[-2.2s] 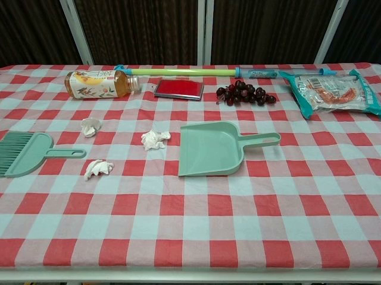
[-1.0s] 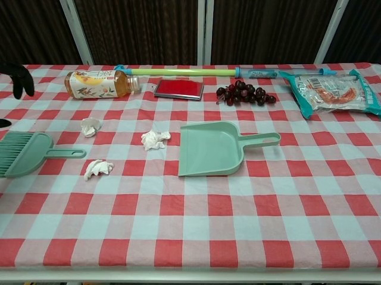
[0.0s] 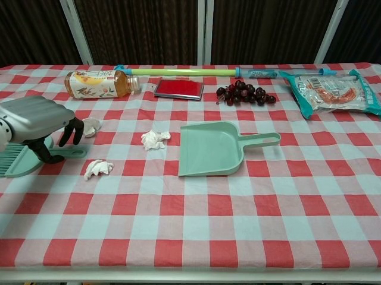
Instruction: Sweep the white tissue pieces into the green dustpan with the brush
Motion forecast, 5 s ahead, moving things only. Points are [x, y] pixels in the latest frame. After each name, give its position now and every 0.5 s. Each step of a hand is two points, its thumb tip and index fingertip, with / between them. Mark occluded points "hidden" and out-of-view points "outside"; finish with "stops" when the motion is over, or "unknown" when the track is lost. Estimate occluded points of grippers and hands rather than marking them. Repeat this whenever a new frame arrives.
green hand brush: [29, 154] [29, 154] [29, 154] [30, 149] [27, 126] [20, 97] [17, 97] [17, 101] [18, 104] [24, 107] [52, 116]
green dustpan: [218, 148] [218, 148] [218, 148] [218, 148] [218, 148] [218, 148] [218, 148] [218, 148] [214, 149] [218, 141] [219, 134]
left robot hand: [64, 159]/[76, 144] [60, 160]/[73, 146] [59, 160]/[70, 147] [62, 152]/[70, 140] [57, 124]/[61, 112] [44, 92]/[44, 80] [42, 93]/[41, 81] [42, 97]/[42, 85] [42, 100]/[42, 88] [48, 103]/[48, 92] [75, 109]/[76, 98]
right robot hand: outside outside outside outside outside [341, 124]/[327, 91] [275, 145]/[260, 122] [265, 147]/[256, 131] [260, 149]/[252, 134] [266, 140]/[258, 126] [267, 131]/[259, 118]

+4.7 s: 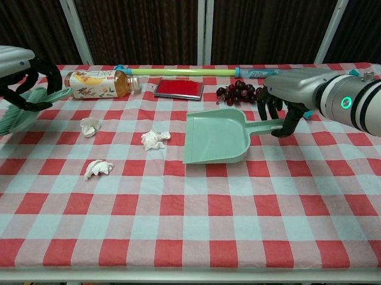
green hand brush: [29, 109] [66, 121] [98, 130] [128, 129] [133, 121] [101, 131] [123, 142] [163, 134] [177, 119] [154, 126] [194, 128]
green dustpan: [223, 135] [215, 135] [205, 143] [190, 145] [186, 144] [188, 147] [185, 151] [177, 147] [179, 145] [182, 144] [183, 143]
crumpled white tissue: [90, 126] [92, 127] [105, 130] [133, 136] [142, 136] [140, 141] [138, 141] [168, 141] [186, 136] [189, 134] hidden
crumpled white tissue: [155, 140] [155, 140] [155, 139] [156, 139] [164, 142] [163, 147] [159, 151] [179, 151] [186, 152] [189, 152] hidden
crumpled white tissue: [98, 169] [98, 169] [99, 170] [104, 173] [109, 175] [109, 175] [119, 172] [160, 165] [168, 163] [171, 161] hidden
left robot hand: [52, 105]/[52, 94] [89, 112]/[90, 102] [119, 120]/[120, 110] [145, 114]/[146, 107] [149, 100]/[149, 93] [116, 109]/[116, 103] [139, 122]/[136, 115] [182, 110]/[178, 105] [195, 89]/[190, 84] [169, 103]/[166, 97] [213, 103]/[208, 97]
right robot hand: [272, 133]/[264, 120] [263, 132]/[256, 119] [251, 138]/[244, 126] [236, 140]/[230, 127] [231, 139]/[225, 126] [233, 140]/[225, 127] [230, 142]/[221, 130] [222, 141]/[214, 129] [224, 141]/[217, 129] [227, 140]/[220, 128] [229, 140]/[222, 127]

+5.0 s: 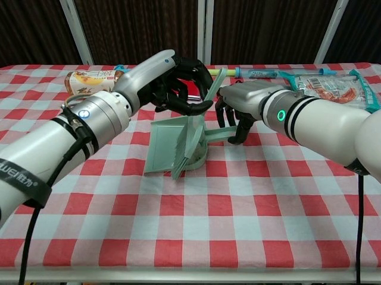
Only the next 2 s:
green hand brush: [194, 128] [144, 101] [100, 107] [110, 139] [110, 139]
green dustpan: [183, 143] [204, 140] [215, 143] stops
left robot hand: [213, 103]/[208, 97] [159, 77]/[155, 71] [123, 94]/[120, 85] [113, 100]/[128, 70] outside
right robot hand: [229, 140]/[222, 127] [249, 138]/[243, 125] [265, 141]/[254, 107] [304, 114]/[280, 61] outside

